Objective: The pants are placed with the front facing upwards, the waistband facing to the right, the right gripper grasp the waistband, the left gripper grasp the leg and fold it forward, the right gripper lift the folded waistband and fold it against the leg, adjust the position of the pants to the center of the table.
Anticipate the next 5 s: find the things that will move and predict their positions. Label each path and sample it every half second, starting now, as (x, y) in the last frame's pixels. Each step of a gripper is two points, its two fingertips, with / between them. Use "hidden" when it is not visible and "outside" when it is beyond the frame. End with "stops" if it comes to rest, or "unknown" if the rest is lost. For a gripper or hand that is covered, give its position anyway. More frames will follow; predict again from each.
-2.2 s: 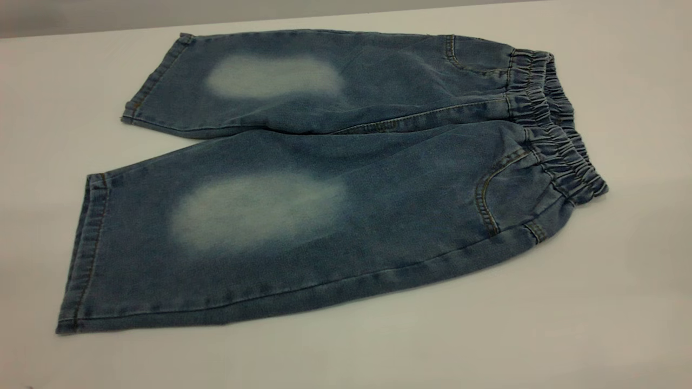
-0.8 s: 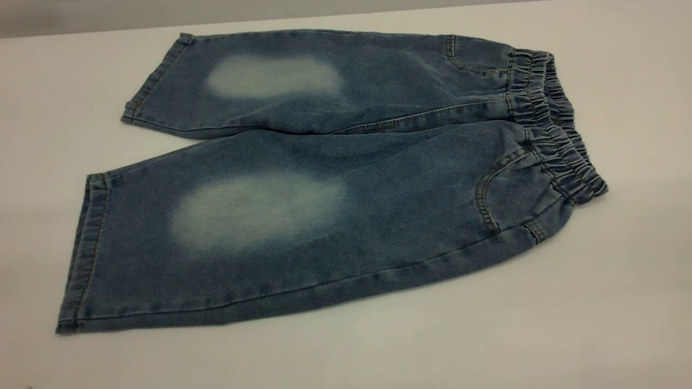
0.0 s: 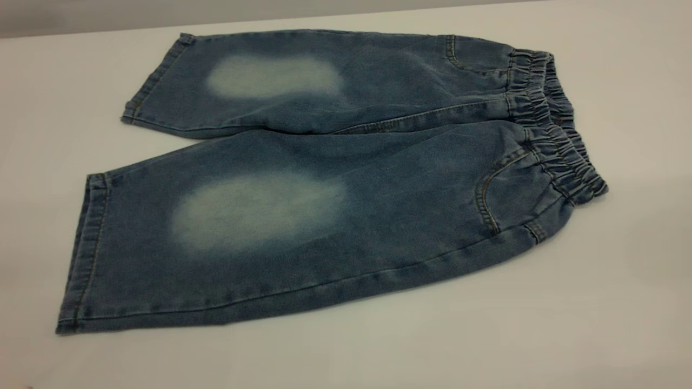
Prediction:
robot's right gripper: outside outside outside outside (658, 49)/outside (609, 127)/(665, 130) (580, 123)/(624, 139) (582, 142)/(617, 168) (582, 162)/(619, 185) (575, 174)/(610, 197) (569, 187)/(604, 210)

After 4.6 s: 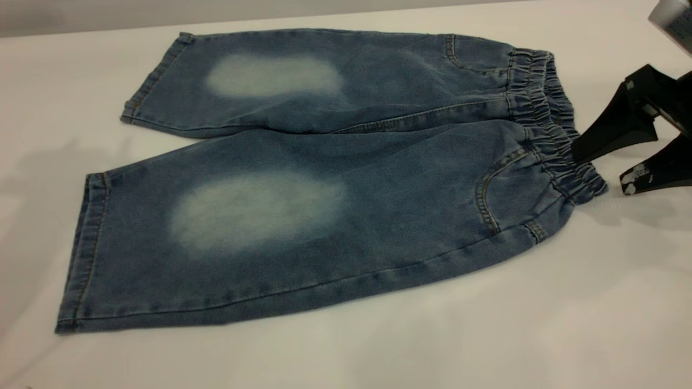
robot's right gripper: (573, 174)/(608, 197) (566, 186)/(599, 210) (549, 177)/(579, 204) (552, 182)/(582, 208) (562, 195)/(595, 219) (563, 196)/(596, 220) (547, 176)/(576, 204) (532, 143)/(554, 176) (531, 139)/(553, 172) (531, 139)/(553, 171) (541, 156)/(546, 163)

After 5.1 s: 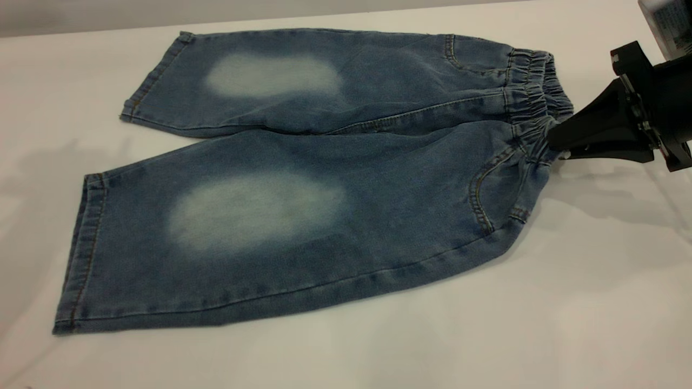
blue denim pants: (318, 175) (319, 175) (321, 175) (323, 174) (324, 174) (324, 174) (324, 174) (324, 174) (324, 174) (324, 174) (331, 162)
robot's left gripper: outside outside outside (17, 163)/(71, 165) outside/(47, 238) outside/(37, 309) outside/(45, 335) (19, 340)/(65, 358) (41, 347)/(87, 361) (59, 345)/(88, 353) (74, 327)/(78, 329)
robot's right gripper: (543, 158)/(545, 161) (558, 169)/(560, 170) (571, 138)/(573, 140) stops

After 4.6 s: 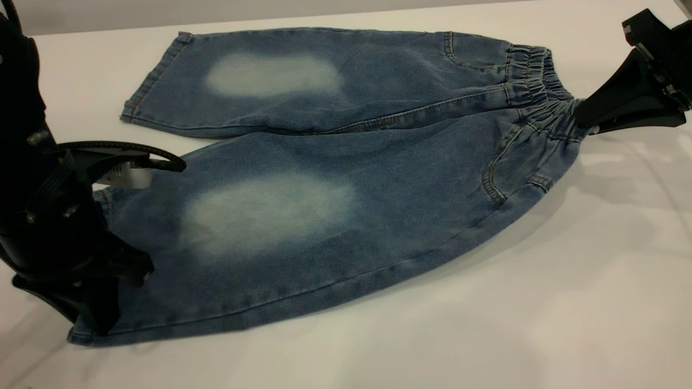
blue denim pants: (324, 174) (332, 159) (340, 143) (342, 120) (342, 94) (343, 73) (345, 60) (352, 51) (354, 44) stops
robot's left gripper: (66, 345)/(84, 350) (74, 312)/(78, 313) (90, 232)/(95, 233) (115, 159)/(119, 159) (142, 110)/(146, 111) (163, 68)/(167, 68) (176, 22)/(180, 22) outside outside outside outside
robot's right gripper: (572, 137)/(574, 139) (572, 137)/(574, 139) (573, 131)/(575, 133) (574, 101)/(576, 102) (570, 68)/(571, 70) (564, 20)/(566, 22) (564, 8)/(565, 10) outside outside outside outside

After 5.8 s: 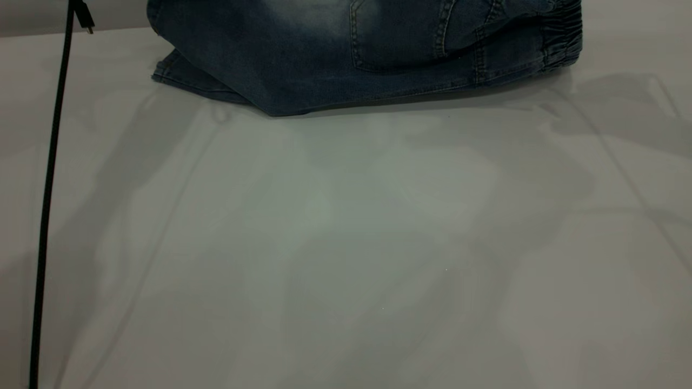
blue denim pants: (353, 40) (347, 39) (347, 39) (329, 51) stops
robot's left gripper: outside outside outside outside outside outside (163, 1)/(195, 7) (163, 11)/(195, 16) stops
robot's right gripper: outside outside outside outside/(562, 3) outside/(565, 6) outside/(566, 5) (545, 15)/(574, 38) (520, 79)/(545, 107) (501, 57)/(522, 91) (498, 66)/(519, 98) (504, 57)/(527, 88)

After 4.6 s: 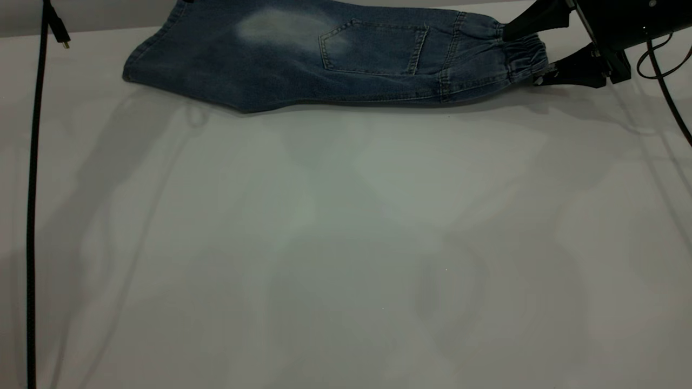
blue denim pants: (328, 55) (328, 55) (328, 55) (328, 54) (328, 50) (330, 48) (329, 47) (325, 46) (309, 50) (299, 50) (298, 52)
robot's left gripper: (163, 10)/(195, 16) (163, 11)/(195, 16) (163, 10)/(195, 16) (183, 12)/(215, 18) outside/(287, 5) (273, 27)/(304, 32) (281, 64)/(310, 70) (282, 81)/(310, 87) (282, 81)/(310, 88) (280, 84)/(308, 90) (272, 52)/(300, 60)
robot's right gripper: (498, 56)/(520, 89) (503, 60)/(526, 91) (501, 69)/(517, 91) (506, 75)/(507, 77) (509, 49)/(511, 51) (515, 34)/(516, 36) (515, 27)/(516, 29) (512, 2)/(513, 4) outside outside outside

